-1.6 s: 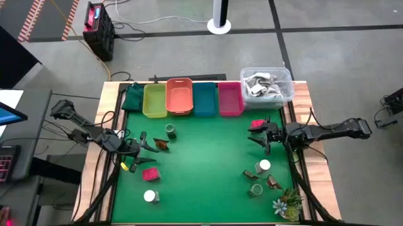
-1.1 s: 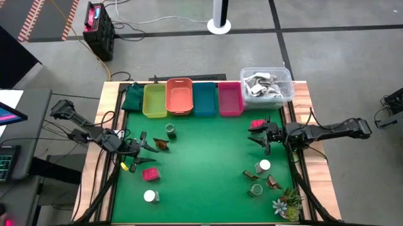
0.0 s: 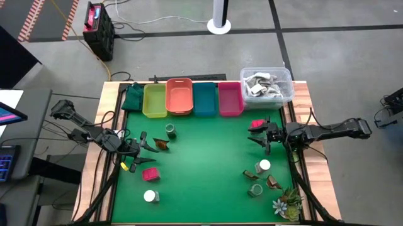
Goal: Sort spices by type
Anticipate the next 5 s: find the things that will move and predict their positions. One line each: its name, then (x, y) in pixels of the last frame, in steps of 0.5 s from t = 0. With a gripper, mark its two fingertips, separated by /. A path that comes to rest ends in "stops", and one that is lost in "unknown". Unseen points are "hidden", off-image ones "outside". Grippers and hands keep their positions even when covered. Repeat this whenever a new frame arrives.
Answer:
robot's left gripper: (159, 154)/(157, 161) (159, 154)/(157, 161) (159, 154)/(157, 161) (158, 149)/(157, 156) (157, 131)/(158, 138) (160, 128)/(161, 135) (160, 127)/(161, 134) (160, 124)/(162, 131) (154, 102)/(158, 109) (154, 100)/(158, 107) (152, 100)/(156, 106)
robot's right gripper: (248, 137)/(248, 130) (248, 137)/(248, 130) (248, 133)/(249, 127) (250, 131)/(250, 125) (247, 128)/(248, 121) (250, 133)/(249, 121) (258, 132)/(256, 119) (258, 130)/(257, 122) (238, 121)/(235, 112) (224, 95)/(222, 86) (233, 91)/(232, 83)

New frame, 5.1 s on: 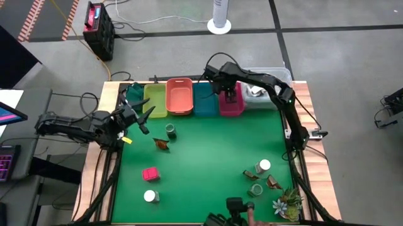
robot's left gripper: (151, 99)/(155, 106) (149, 99)/(154, 105) (149, 99)/(154, 105) (150, 99)/(154, 105) (150, 99)/(154, 106) (150, 102)/(154, 108) (165, 132)/(166, 139) (157, 164)/(156, 171) (153, 170)/(154, 180) (153, 171)/(154, 182) (150, 170)/(151, 181)
robot's right gripper: (233, 92)/(232, 84) (230, 96)/(230, 87) (231, 97)/(231, 88) (230, 98)/(229, 87) (226, 96)/(225, 83) (207, 123)/(204, 108) (211, 136)/(210, 123) (206, 137)/(207, 124) stops

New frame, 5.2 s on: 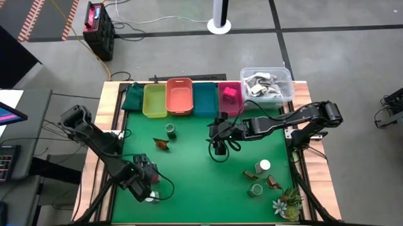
pink-lidded spice box: (152, 176) hidden hidden (183, 158) (183, 159) (182, 159) (182, 159) (186, 152) (197, 136) (207, 120) (225, 102)
robot's left gripper: (149, 171)/(150, 182) (152, 169)/(152, 178) (167, 157)/(167, 166) (182, 149)/(182, 159) (185, 143)/(185, 156) (179, 128)/(181, 139) (169, 117)/(172, 128) (169, 122)/(173, 132) (165, 119)/(170, 129) stops
robot's right gripper: (206, 140)/(207, 126) (209, 140)/(210, 126) (216, 138)/(216, 124) (217, 142)/(218, 128) (213, 143)/(214, 130) (197, 160)/(195, 146) (182, 167)/(179, 154) (182, 165)/(179, 150) (183, 162)/(181, 153) (201, 134)/(201, 124) (224, 106)/(228, 98)

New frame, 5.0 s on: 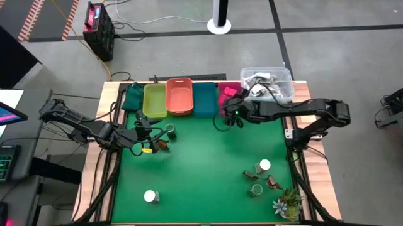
pink-lidded spice box: (225, 102) (228, 104) (231, 104) stops
robot's left gripper: (164, 120)/(168, 130) (164, 120)/(169, 130) (164, 120)/(169, 130) (164, 120)/(169, 130) (166, 124)/(169, 133) (169, 122)/(172, 131) (174, 120)/(178, 132) (172, 123)/(175, 135) (173, 127)/(174, 134) (178, 121)/(180, 128) (173, 88)/(178, 94)
robot's right gripper: (224, 106)/(228, 98) (226, 108)/(229, 100) (225, 109)/(229, 99) (221, 111)/(225, 100) (222, 135)/(225, 122) (214, 142)/(216, 129) (212, 140)/(214, 127) stops

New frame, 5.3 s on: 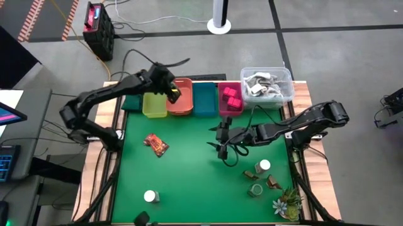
robot's left gripper: (173, 86)/(178, 91) (179, 91)/(183, 96) (178, 88)/(183, 95) (184, 90)/(188, 100) (191, 127)/(193, 138) (188, 127)/(191, 138) (188, 126)/(191, 137) (187, 126)/(190, 137) (186, 126)/(190, 137) (186, 126)/(189, 137) (185, 129)/(188, 141)
robot's right gripper: (207, 143)/(209, 130) (205, 147)/(206, 134) (207, 147)/(208, 134) (216, 146)/(217, 133) (231, 179)/(227, 165) (248, 192)/(242, 178) (254, 197)/(247, 184) (261, 197)/(253, 185) (260, 193)/(252, 182) (258, 195)/(249, 185) (254, 189)/(247, 181)

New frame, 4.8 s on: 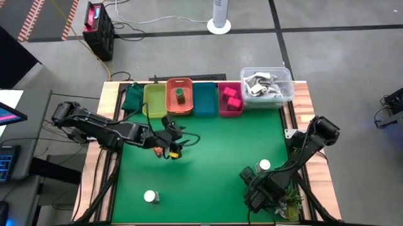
robot's left gripper: (187, 129)/(190, 140) (187, 138)/(190, 149) (171, 120)/(175, 130) (166, 113)/(172, 122) (167, 111)/(172, 120) (169, 113)/(173, 122) (176, 117)/(180, 126) (196, 117)/(199, 126) (202, 114)/(207, 125) (206, 119)/(210, 130) (207, 122)/(210, 130)
robot's right gripper: (256, 191)/(249, 183) (240, 180)/(234, 173) (214, 151)/(211, 142) (202, 136)/(199, 127) (204, 134)/(201, 124) (206, 127)/(204, 115) (208, 125)/(210, 112) (214, 127)/(216, 113) (232, 121)/(236, 108) (238, 119)/(242, 106) (238, 120)/(242, 107)

